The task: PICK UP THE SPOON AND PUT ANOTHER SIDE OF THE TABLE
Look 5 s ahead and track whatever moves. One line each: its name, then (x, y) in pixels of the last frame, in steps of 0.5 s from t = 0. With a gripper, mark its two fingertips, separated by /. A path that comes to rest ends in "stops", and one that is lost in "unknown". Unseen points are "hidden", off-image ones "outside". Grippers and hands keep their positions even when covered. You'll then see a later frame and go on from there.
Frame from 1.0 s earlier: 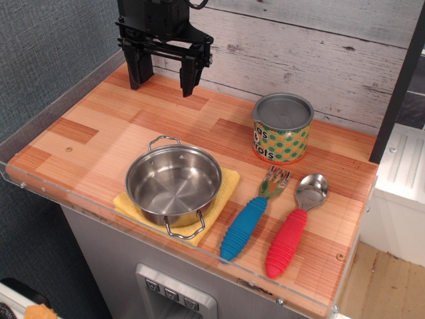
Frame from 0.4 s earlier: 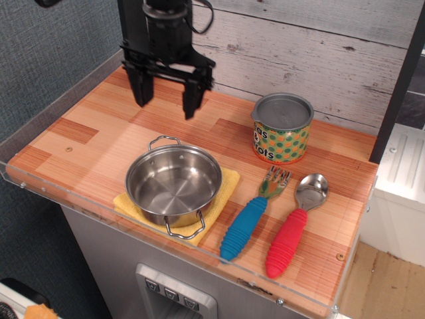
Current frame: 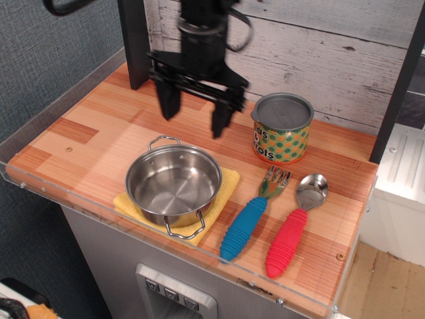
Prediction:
blue-handled fork: (254, 213) (254, 213) (254, 213) (254, 213) (254, 213) (250, 206) (247, 198) (239, 187) (210, 163) (154, 130) (130, 122)
black robot gripper: (169, 119)/(217, 138) (194, 146)/(238, 166) (218, 174)/(260, 194) (229, 190)/(270, 211) (230, 199)/(272, 223) (232, 197)/(267, 216) (233, 194)/(261, 209) (228, 188)/(250, 198) (200, 163)/(220, 171) (142, 132)/(162, 140) (119, 126)/(138, 135)

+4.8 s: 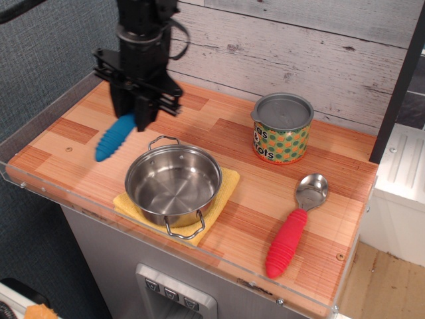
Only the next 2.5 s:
blue-handled fork: (133, 118) (125, 128) (117, 139) (109, 149) (108, 153) (108, 155)
black robot gripper: (122, 122)/(141, 131) (114, 132)/(133, 141) (105, 142)/(124, 151) (97, 153)/(115, 161) (87, 150)/(115, 163) (78, 144)/(117, 163)

